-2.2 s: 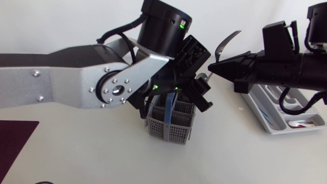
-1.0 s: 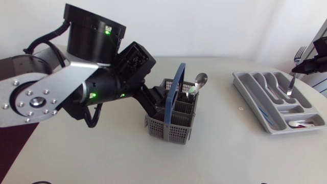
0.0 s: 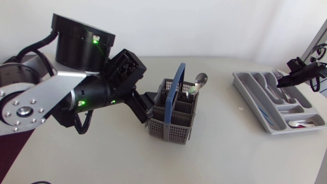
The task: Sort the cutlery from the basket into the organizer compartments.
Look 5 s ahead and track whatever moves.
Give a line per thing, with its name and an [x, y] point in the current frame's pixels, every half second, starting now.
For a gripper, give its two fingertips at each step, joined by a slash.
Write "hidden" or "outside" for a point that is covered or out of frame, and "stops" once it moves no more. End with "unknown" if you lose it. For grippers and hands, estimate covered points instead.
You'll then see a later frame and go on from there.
large metal spoon: [195, 92] [195, 92] [195, 92] [195, 92] [195, 92] [195, 94] [197, 105] [197, 112] stops
green plastic spoon: [190, 98] [190, 98] [190, 98] [190, 98] [190, 98] [190, 99] [192, 108] [192, 114] stops
small metal spoon: [186, 103] [186, 103] [186, 103] [186, 103] [186, 103] [186, 102] [187, 108] [188, 113] stops
robot's left gripper: [142, 81]/[157, 99] [141, 84]/[155, 103] [135, 95]/[148, 113] [136, 110]/[142, 120] [146, 121]/[147, 123] [145, 121]/[146, 122] [138, 108]/[138, 109] [134, 99]/[135, 100] [120, 90]/[121, 91] [135, 98]/[136, 99] [143, 106]/[144, 107]
robot's right gripper: [277, 88]/[277, 88] [273, 90]/[278, 89] [259, 77]/[266, 74] [223, 78]/[225, 77] [203, 87]/[204, 87] [197, 87]/[197, 87] [202, 104]/[202, 104] [210, 111]/[210, 111] [214, 107]/[216, 106] [209, 113]/[211, 111] [205, 118]/[208, 115]

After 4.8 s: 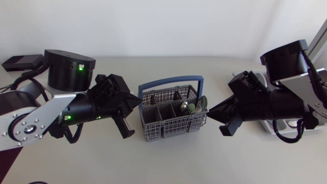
large metal spoon: [197, 112] [196, 109] [194, 107] [193, 106] [192, 107] [192, 102] [194, 92] [198, 83] [198, 84] [197, 90] [197, 85]
robot's left gripper: [141, 105]/[142, 106] [146, 109]/[146, 110] [146, 109]/[147, 110] [146, 109]/[147, 110] [146, 108]/[147, 109] [146, 108]/[147, 109] [151, 109]/[152, 112] [167, 102]/[171, 111] [178, 106]/[183, 119] [182, 110]/[184, 116] [181, 107]/[181, 107]
robot's right gripper: [207, 116]/[210, 113] [201, 109]/[205, 106] [199, 100]/[203, 97] [196, 96]/[199, 93] [194, 93]/[194, 93] [194, 91]/[194, 91] [201, 77]/[201, 77] [209, 64]/[210, 64] [212, 68]/[212, 68] [210, 74]/[210, 74] [210, 71]/[219, 60]

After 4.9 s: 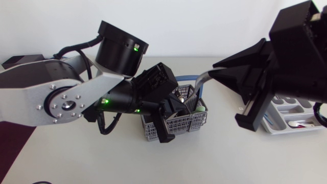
large metal spoon: [198, 88] [196, 71] [194, 54] [199, 49] [207, 47] [235, 48] [279, 64] [294, 72] [286, 85] [283, 77] [272, 82]
robot's left gripper: [183, 111]/[184, 113] [181, 86]/[181, 86] [185, 78]/[185, 78] [186, 80]/[186, 80] [184, 77]/[189, 81] [163, 59]/[180, 71] [170, 76]/[185, 94] [177, 89]/[189, 109] [180, 93]/[191, 114] [181, 98]/[192, 118] [181, 98]/[192, 119]
robot's right gripper: [208, 75]/[212, 69] [197, 73]/[209, 60] [181, 71]/[192, 64] [179, 61]/[187, 57] [184, 58]/[184, 58] [223, 51]/[223, 51] [272, 68]/[273, 68] [288, 74]/[289, 73] [280, 86]/[281, 86] [277, 79]/[277, 79] [267, 86]/[267, 86]

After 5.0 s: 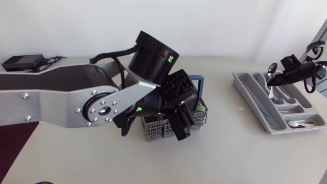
large metal spoon: [272, 82] [266, 86] [267, 88] stops
green plastic spoon: [197, 116] [197, 116] [197, 116] [197, 116] [197, 116] [197, 116] [197, 116] [196, 116] [195, 116] [195, 115] [201, 108]
robot's left gripper: [181, 98]/[192, 119] [181, 98]/[191, 119] [181, 98]/[191, 119] [183, 97]/[192, 118] [181, 101]/[190, 122] [174, 106]/[182, 127] [172, 107]/[180, 129] stops
robot's right gripper: [267, 86]/[267, 86] [261, 91]/[261, 91] [261, 91]/[263, 91] [265, 86]/[271, 85] [242, 89]/[246, 85] [215, 107]/[217, 101] [203, 113]/[205, 107] [200, 114]/[202, 109] [198, 113]/[199, 110] [198, 112]/[198, 111] [203, 107]/[203, 107]

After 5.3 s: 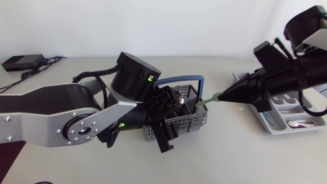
green plastic spoon: [211, 100] [255, 96] [298, 113] [302, 123] [302, 124] stops
robot's left gripper: [170, 107]/[179, 129] [170, 106]/[178, 128] [170, 107]/[179, 129] [171, 108]/[179, 130] [171, 108]/[179, 131] [170, 107]/[179, 130] [169, 108]/[178, 130] [172, 109]/[181, 130] [176, 96]/[188, 112] [181, 95]/[193, 110] [175, 97]/[188, 110]
robot's right gripper: [217, 100]/[217, 100] [261, 96]/[261, 96] [293, 108]/[293, 108] [306, 119]/[306, 119] [300, 123]/[302, 123] [300, 114]/[310, 111] [255, 96]/[264, 90] [224, 105]/[231, 98] [223, 108]/[230, 101] stops

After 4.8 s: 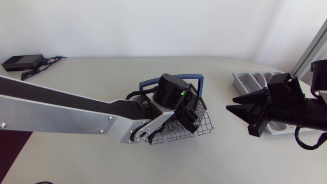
robot's left gripper: [178, 99]/[191, 112] [173, 96]/[186, 108] [179, 98]/[192, 110] [186, 104]/[191, 109] [182, 103]/[183, 104] [152, 130]/[152, 130] [147, 124]/[147, 124] [138, 114]/[138, 114] [144, 115]/[144, 115] [146, 116]/[146, 116] [149, 117]/[149, 117]
robot's right gripper: [225, 108]/[232, 101] [225, 109]/[232, 101] [224, 112]/[231, 104] [224, 112]/[231, 105] [221, 113]/[228, 105] [213, 111]/[220, 105] [201, 109]/[207, 103] [197, 109]/[205, 102] [181, 102]/[189, 95] [176, 101]/[184, 96] [177, 97]/[185, 92]

